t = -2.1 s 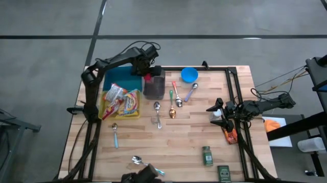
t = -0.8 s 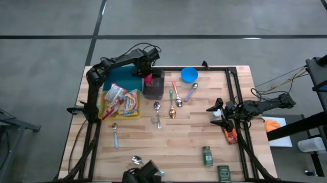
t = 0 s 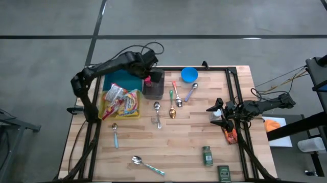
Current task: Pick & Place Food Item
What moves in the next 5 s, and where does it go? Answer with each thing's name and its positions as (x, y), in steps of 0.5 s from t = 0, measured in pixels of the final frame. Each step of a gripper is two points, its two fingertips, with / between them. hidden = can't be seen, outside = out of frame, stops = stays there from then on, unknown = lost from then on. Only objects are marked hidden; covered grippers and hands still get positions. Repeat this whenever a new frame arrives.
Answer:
robot's left gripper: (146, 77)/(154, 80) (152, 96)/(157, 104) (152, 115)/(155, 124) (155, 118)/(157, 127) (156, 115)/(157, 124) (155, 115)/(156, 123) (156, 116)/(157, 121) (156, 117)/(157, 122) (158, 113)/(159, 119) (157, 89)/(161, 94) (150, 80)/(154, 83)

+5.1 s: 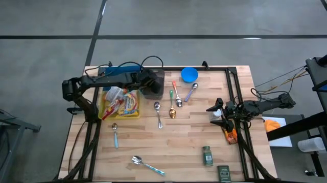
robot's left gripper: (149, 81)/(154, 83) (147, 85)/(151, 87) (145, 89)/(150, 91) (145, 89)/(150, 91) (144, 88)/(151, 91) (152, 85)/(158, 90) (160, 89)/(164, 98) (146, 98)/(148, 108) (134, 100)/(134, 111) stops

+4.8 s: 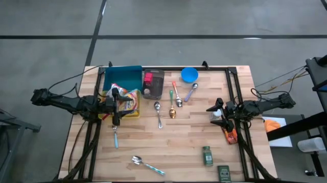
robot's left gripper: (133, 100)/(133, 110) (133, 101)/(134, 111) (133, 103)/(134, 113) (132, 105)/(132, 115) (130, 107)/(130, 116) stops
robot's right gripper: (210, 122)/(206, 111) (210, 122)/(206, 111) (210, 122)/(206, 111) (210, 122)/(206, 111) (210, 117)/(207, 107) (211, 115)/(208, 106) (207, 115)/(209, 106) (197, 107)/(204, 98) (210, 107)/(220, 101) (213, 111)/(223, 107) (211, 114)/(222, 111)

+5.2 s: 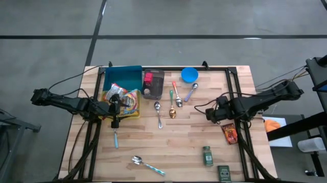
robot's right gripper: (211, 114)/(222, 112) (210, 115)/(221, 114) (211, 114)/(217, 114) (211, 114)/(218, 114) (204, 106)/(211, 104) (189, 90)/(194, 87) (171, 79)/(175, 74) (158, 74)/(162, 69) (158, 76)/(161, 72) (158, 80)/(161, 75) (158, 81)/(161, 76)

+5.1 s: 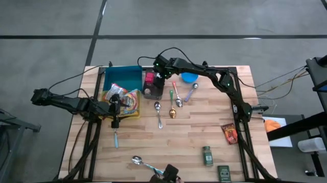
robot's right gripper: (157, 81)/(161, 76) (155, 79)/(160, 73) (157, 80)/(162, 72) (167, 89)/(173, 81) (180, 106)/(187, 98) (190, 127)/(199, 122) (196, 146)/(206, 144) (200, 149)/(210, 148) stops

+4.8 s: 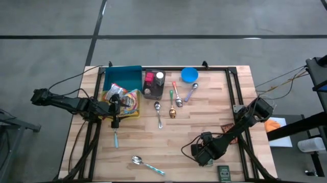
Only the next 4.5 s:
green spice bottle: (207, 156) (207, 156) hidden hidden (198, 137) (194, 132) (192, 129) (190, 126) (186, 118) (179, 114)
robot's right gripper: (201, 150)/(208, 149) (201, 150)/(208, 149) (198, 146)/(205, 145) (195, 136)/(201, 135) (191, 130)/(197, 128) (188, 127)/(194, 125) (187, 128)/(193, 124) (184, 123)/(190, 118) (181, 111)/(187, 107) (173, 109)/(180, 105)

